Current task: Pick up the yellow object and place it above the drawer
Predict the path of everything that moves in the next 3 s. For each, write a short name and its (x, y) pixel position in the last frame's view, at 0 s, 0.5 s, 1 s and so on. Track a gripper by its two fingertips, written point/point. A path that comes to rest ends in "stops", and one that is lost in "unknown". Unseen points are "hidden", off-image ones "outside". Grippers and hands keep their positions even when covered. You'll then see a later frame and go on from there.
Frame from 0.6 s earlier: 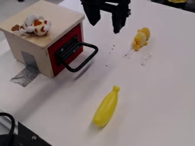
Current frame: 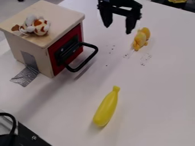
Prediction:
yellow plush duck: (141, 38) (143, 30) (146, 22) (148, 14) hidden hidden (22, 2)
black robot gripper: (107, 27)/(128, 34) (118, 23)/(135, 30) (129, 19)/(142, 25) (140, 15)/(149, 21) outside outside (17, 4)/(25, 10)

